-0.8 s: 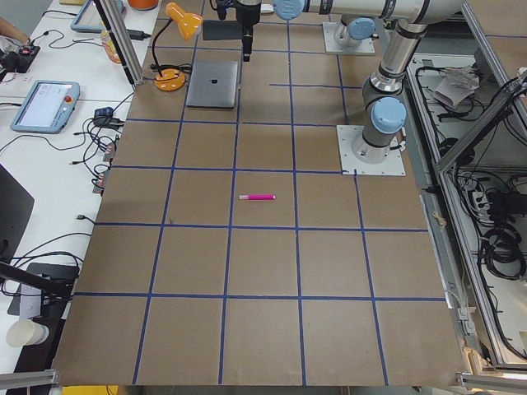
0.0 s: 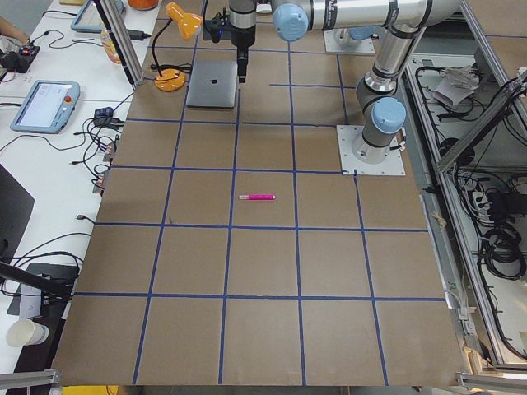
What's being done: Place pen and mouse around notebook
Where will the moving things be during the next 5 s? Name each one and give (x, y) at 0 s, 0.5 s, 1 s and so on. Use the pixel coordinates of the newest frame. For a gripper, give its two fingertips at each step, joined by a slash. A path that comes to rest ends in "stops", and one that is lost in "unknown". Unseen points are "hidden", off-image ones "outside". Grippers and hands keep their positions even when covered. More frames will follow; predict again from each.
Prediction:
pink pen: (257, 197) (257, 197) (257, 197) (257, 197) (254, 184) (250, 162) (246, 140) (250, 111) (255, 85) (261, 85) (268, 85)
right gripper: (242, 83)/(242, 77) (247, 157)/(247, 149) (250, 181)/(250, 173) (254, 198)/(254, 189) (253, 190)/(253, 182) (251, 166)/(249, 160) (248, 141)/(246, 137) (253, 111)/(249, 107) (258, 83)/(253, 81) (264, 77)/(256, 75) (270, 69)/(260, 66)

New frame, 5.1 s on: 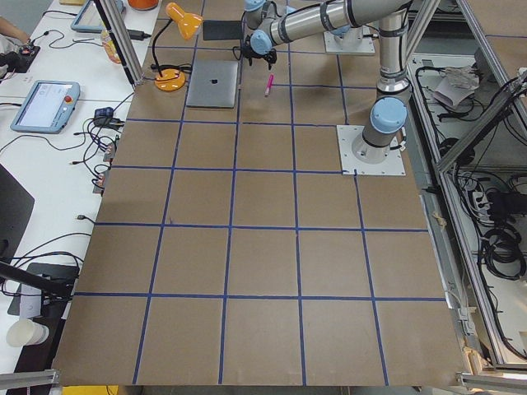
white computer mouse: hidden hidden (222, 12) (222, 18) (221, 25) stops
right gripper: (271, 67)/(260, 65) (259, 62)/(253, 58) (248, 57)/(246, 51) (247, 59)/(247, 53) (250, 63)/(250, 57) stops
left gripper: outside outside (220, 18)/(220, 10) (219, 23)/(219, 15) (218, 28)/(218, 21) (218, 31)/(218, 24) outside outside outside outside outside

